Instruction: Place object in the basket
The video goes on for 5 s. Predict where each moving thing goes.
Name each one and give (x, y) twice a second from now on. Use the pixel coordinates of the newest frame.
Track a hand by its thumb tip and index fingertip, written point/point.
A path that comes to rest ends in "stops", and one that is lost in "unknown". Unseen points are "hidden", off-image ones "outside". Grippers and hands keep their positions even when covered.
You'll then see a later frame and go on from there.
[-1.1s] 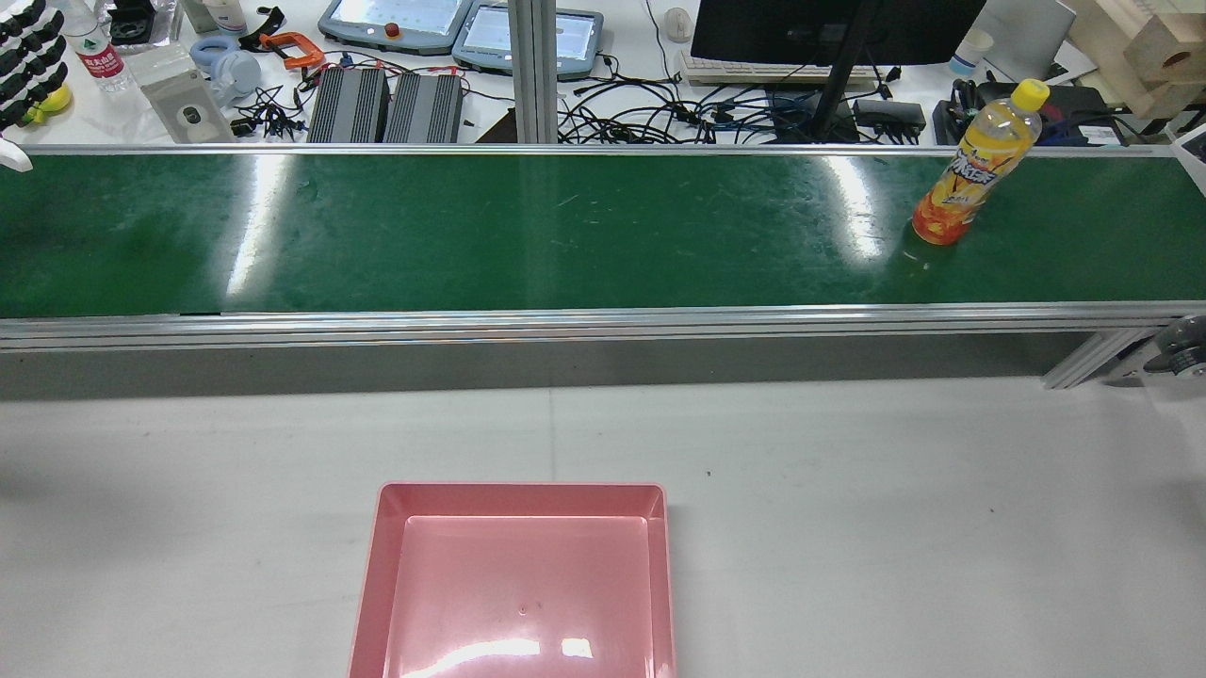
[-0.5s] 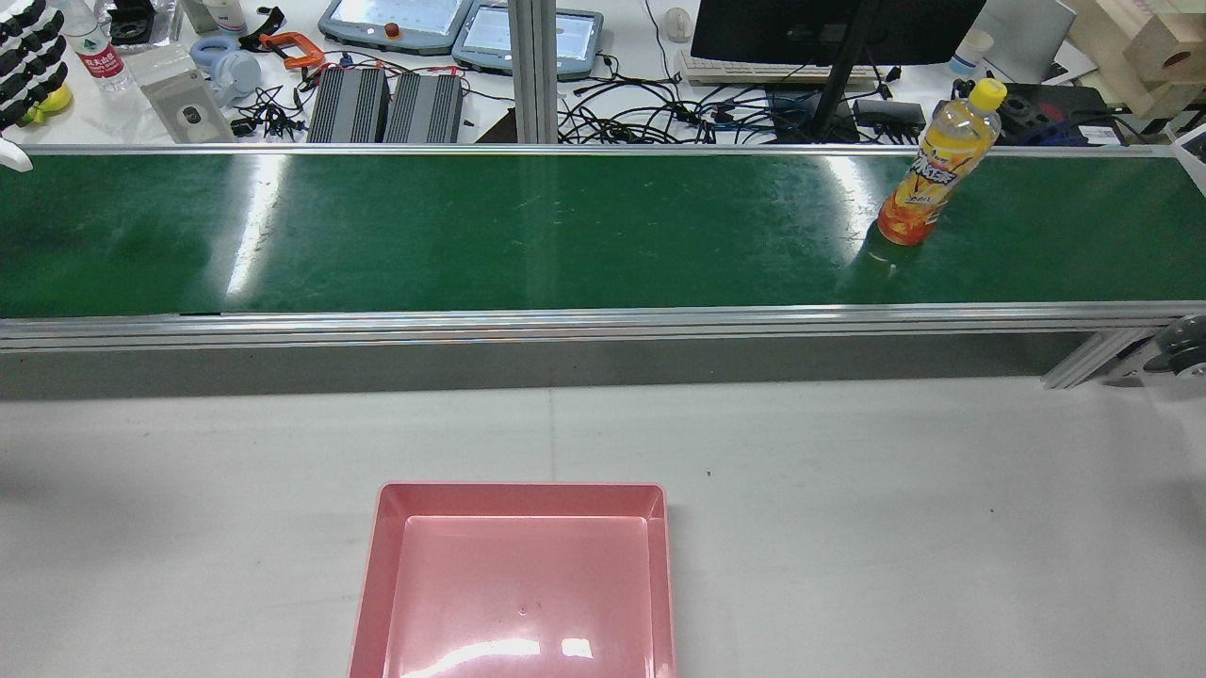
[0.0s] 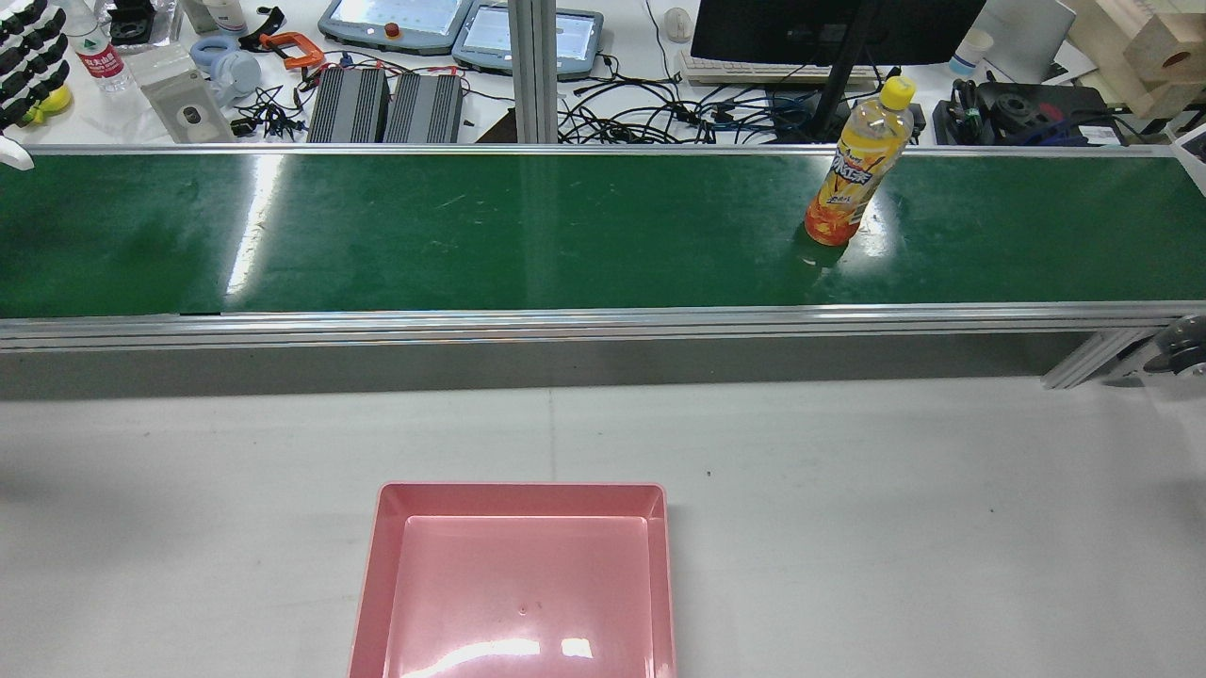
orange drink bottle with yellow cap: (857, 164) (805, 164) (759, 164) (707, 163) (662, 162) (628, 162) (525, 160) (469, 160) (413, 160) (364, 160) (313, 160)
black and white robot hand: (30, 166)/(41, 6) (46, 171)/(64, 13) (70, 180)/(87, 25) (74, 181)/(84, 23) (80, 186)/(89, 29) (85, 192)/(94, 34) (105, 199)/(102, 30) (106, 207)/(102, 30) (170, 226)/(171, 53) (208, 228)/(223, 68) (219, 215)/(240, 62)

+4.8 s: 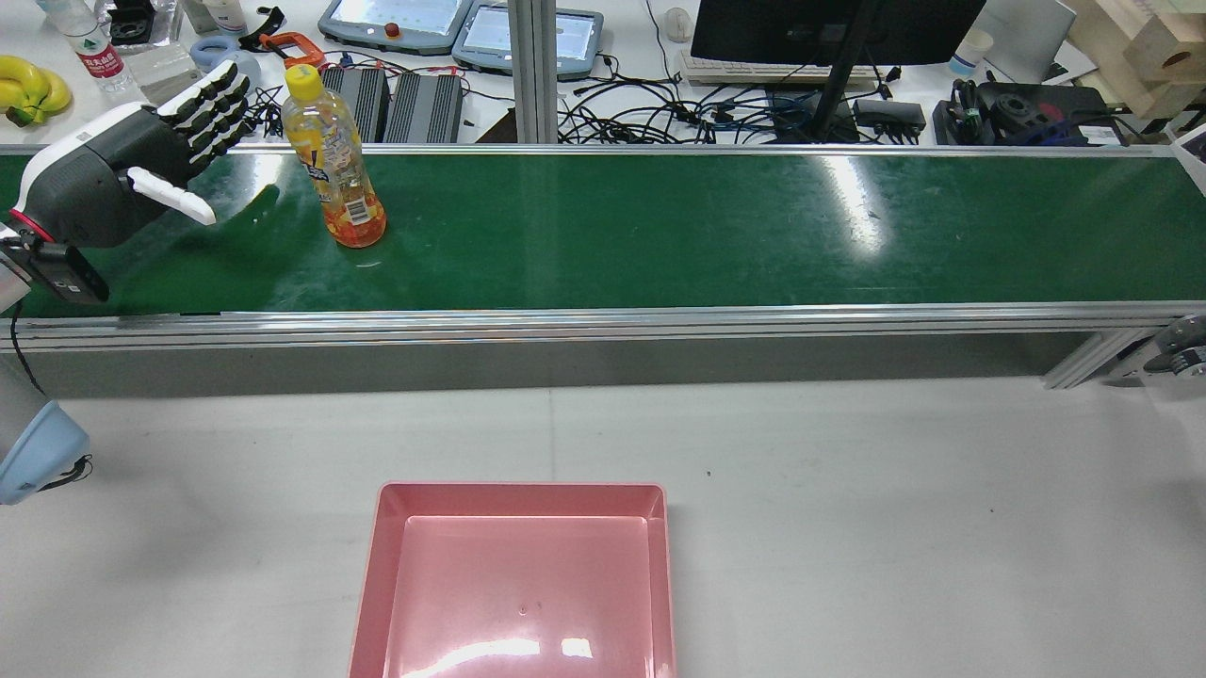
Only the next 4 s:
orange drink bottle with yellow cap: (335, 160) (274, 160) (198, 170) (202, 186) (241, 224) (354, 370) (398, 439) (446, 518) (479, 579)
black and white robot hand: (211, 218)/(232, 66) (232, 209)/(254, 54) (196, 185)/(222, 81) (202, 190)/(238, 105) (241, 233)/(284, 145) (352, 400)/(416, 298) (397, 479)/(467, 371) (446, 570)/(522, 436) (476, 643)/(567, 418)

